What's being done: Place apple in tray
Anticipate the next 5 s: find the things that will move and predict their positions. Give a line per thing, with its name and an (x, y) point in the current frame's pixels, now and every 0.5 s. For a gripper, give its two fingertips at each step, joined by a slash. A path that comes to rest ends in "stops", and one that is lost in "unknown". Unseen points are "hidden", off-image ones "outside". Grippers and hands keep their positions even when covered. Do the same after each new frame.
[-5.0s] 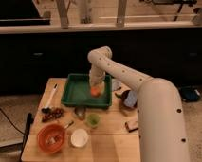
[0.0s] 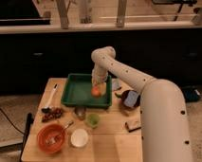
robot's right gripper: (97, 91)/(96, 90) (97, 91)/(96, 90) (97, 91)/(96, 90) (97, 91)/(96, 90) (97, 91)/(96, 90) (97, 91)/(96, 90) (97, 91)/(96, 90) (97, 91)/(96, 90) (98, 93)/(95, 89) (102, 97)/(92, 85) (103, 98)/(92, 84)

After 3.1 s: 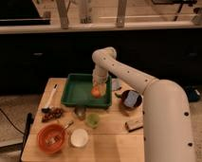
red-orange apple: (96, 92) (96, 92) (96, 92) (96, 93) (95, 94) (93, 97) stops
robot's right gripper: (97, 91)/(96, 90) (97, 91)/(96, 90) (99, 94)/(94, 88) (102, 98)/(91, 84) (103, 98)/(92, 84) stops

